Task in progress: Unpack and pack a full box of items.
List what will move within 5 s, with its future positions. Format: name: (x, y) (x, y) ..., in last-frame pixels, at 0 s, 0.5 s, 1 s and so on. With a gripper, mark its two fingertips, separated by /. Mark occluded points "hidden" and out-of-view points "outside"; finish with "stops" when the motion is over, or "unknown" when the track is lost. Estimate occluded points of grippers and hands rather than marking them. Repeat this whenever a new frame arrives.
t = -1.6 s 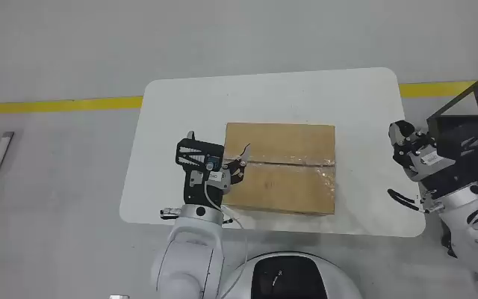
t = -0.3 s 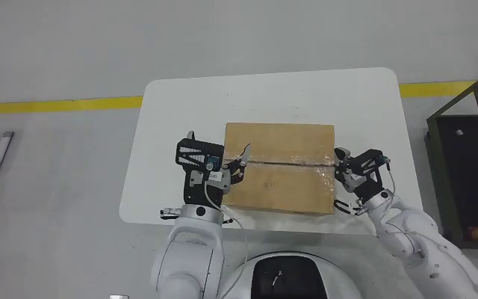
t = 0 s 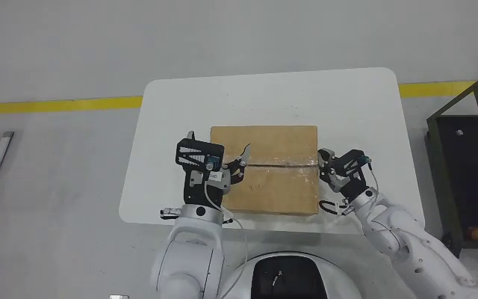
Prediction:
strip of clear packing tape: (263, 164) (263, 164) (263, 164) (263, 164) (260, 163) (229, 160) (185, 158) (162, 159) (166, 161) (183, 166) (183, 166)
robot's left gripper: (188, 134)/(253, 147) (253, 134)/(309, 171) (283, 153)/(324, 193) (285, 150)/(310, 174) (295, 155)/(295, 155) (243, 124)/(243, 125) (138, 119)/(139, 119) (98, 137)/(99, 137) (67, 154)/(120, 148) (100, 132)/(164, 136) (159, 114)/(214, 132)
robot's right gripper: (316, 152)/(317, 151) (347, 149)/(348, 149) (366, 156)/(366, 155) (369, 158)/(369, 158) (370, 156)/(371, 156) (375, 151)/(376, 151) (377, 148)/(377, 148) (376, 149)/(376, 149) (374, 150)/(374, 150) (378, 151)/(378, 151) (383, 152)/(383, 152)

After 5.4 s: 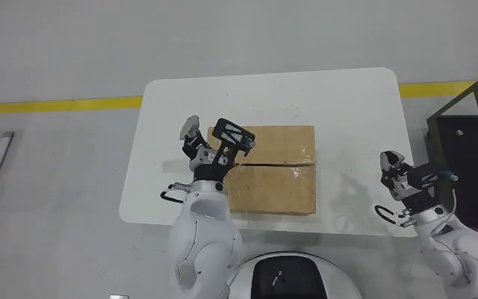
brown cardboard box: (259, 170) (260, 169) (260, 167) (265, 166) (273, 165) (273, 166) stops
strip of clear packing tape: (183, 166) (183, 166) (183, 166) (186, 168) (193, 173) stops
robot's left gripper: (185, 118)/(236, 144) (239, 142)/(269, 177) (234, 131)/(262, 164) (256, 126)/(264, 135) (267, 99)/(282, 118) (269, 47)/(289, 88) (278, 58)/(300, 100) (264, 128)/(287, 168) (262, 130)/(276, 166) (278, 127)/(281, 140) (285, 143)/(285, 143)
robot's right gripper: (382, 152)/(383, 152) (388, 151)/(388, 151) (389, 149)/(389, 149) (391, 150)/(392, 150) (400, 148)/(401, 148) (406, 147)/(406, 147) (406, 149)/(407, 149) (397, 151)/(397, 151) stops

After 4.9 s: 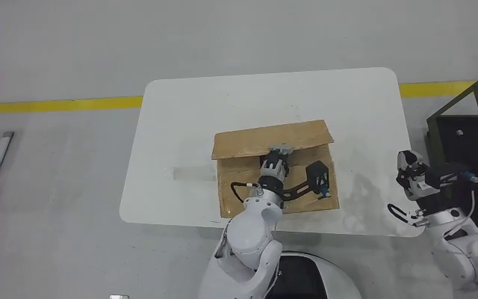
brown cardboard box: (276, 169) (274, 165) (272, 153) stops
robot's left gripper: (284, 143)/(285, 144) (285, 101)/(288, 126) (279, 66)/(280, 104) (275, 72)/(275, 108) (269, 69)/(274, 104) (231, 86)/(255, 120) (193, 129)/(226, 156) (172, 136)/(211, 159) stops
robot's right gripper: (400, 151)/(401, 151) (401, 150)/(406, 149) (402, 151)/(409, 149) (400, 152)/(408, 150) (389, 151)/(395, 149) (353, 152)/(353, 152) (326, 172)/(326, 172) (368, 157)/(369, 157) (368, 151)/(368, 151) (357, 166)/(358, 166) (348, 156)/(348, 155)

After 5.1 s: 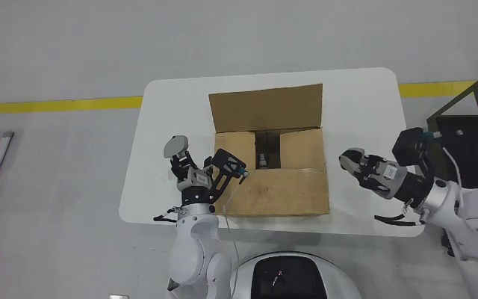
brown cardboard box: (270, 152) (270, 152) (270, 152) (270, 152) (271, 154) (269, 154) (267, 147) (269, 147) (270, 147) (272, 155) (272, 167)
robot's left gripper: (172, 136)/(211, 159) (172, 136)/(211, 159) (172, 136)/(211, 159) (172, 136)/(211, 159) (172, 136)/(211, 159) (170, 137)/(211, 159) (162, 127)/(215, 152) (196, 129)/(234, 167) (217, 141)/(245, 184) (222, 146)/(245, 190) (208, 142)/(237, 183)
robot's right gripper: (338, 157)/(338, 157) (323, 171)/(323, 171) (329, 157)/(329, 157) (316, 167)/(322, 157) (305, 189)/(308, 179) (304, 189)/(304, 189) (314, 176)/(314, 176) (316, 201)/(319, 179) (333, 186)/(333, 163) (307, 188)/(307, 188) (299, 214)/(299, 213)

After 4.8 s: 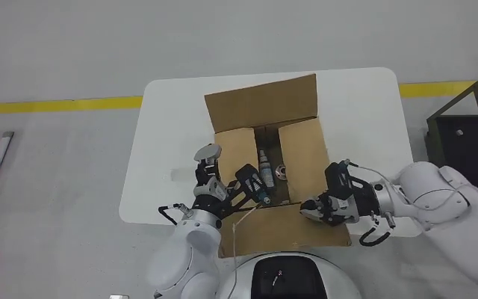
brown cardboard box: (274, 166) (269, 168) (264, 170) (261, 172) (258, 174) (253, 174) (270, 177) (278, 178) (273, 176) (266, 176) (253, 172)
strip of clear packing tape: (193, 174) (189, 173) (185, 172) (183, 171) (182, 170) (178, 166) (192, 165) (197, 164) (191, 164) (187, 163) (184, 163)
small white spray bottle: (267, 173) (265, 173) (264, 174) (260, 174) (256, 175) (250, 175) (267, 178) (278, 179) (277, 176) (272, 176) (264, 174)
clear plastic water bottle: hidden hidden hidden hidden hidden hidden hidden (261, 182) (261, 181) (257, 181) (249, 178)
robot's left gripper: (208, 142)/(237, 183) (208, 142)/(237, 183) (208, 142)/(237, 183) (217, 144)/(242, 185) (230, 143)/(249, 183) (222, 149)/(230, 167) (233, 155)/(234, 156) (251, 153)/(251, 154) (237, 150)/(238, 150) (190, 131)/(218, 149) (136, 119)/(187, 147)
robot's right gripper: (300, 213)/(300, 212) (322, 157)/(322, 157) (326, 175)/(326, 175) (313, 183)/(313, 183) (327, 175)/(327, 175) (331, 175)/(331, 175) (335, 173)/(335, 173) (333, 158)/(333, 158) (332, 145)/(332, 145) (313, 166)/(314, 166) (313, 165)/(314, 164)

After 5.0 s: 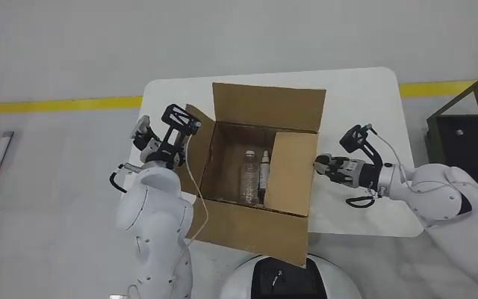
brown cardboard box: (253, 172) (252, 172) (253, 172) (253, 172) (253, 172) (253, 172) (253, 172) (253, 171) (255, 171) (259, 171) (264, 171)
robot's left gripper: (136, 119)/(187, 147) (131, 135)/(177, 159) (131, 135)/(181, 159) (196, 127)/(244, 166) (255, 146)/(292, 195) (262, 155)/(304, 184) (260, 159)/(294, 169) (270, 170)/(301, 179) (288, 170)/(318, 180) (315, 169)/(352, 195) (334, 184)/(374, 217)
robot's right gripper: (313, 165)/(314, 164) (313, 166)/(313, 166) (322, 158)/(322, 158) (344, 155)/(345, 155) (347, 163)/(347, 163) (336, 171)/(336, 171) (322, 178)/(322, 178) (310, 177)/(311, 177) (316, 160)/(316, 159) (348, 143)/(359, 141) (378, 140)/(374, 143)

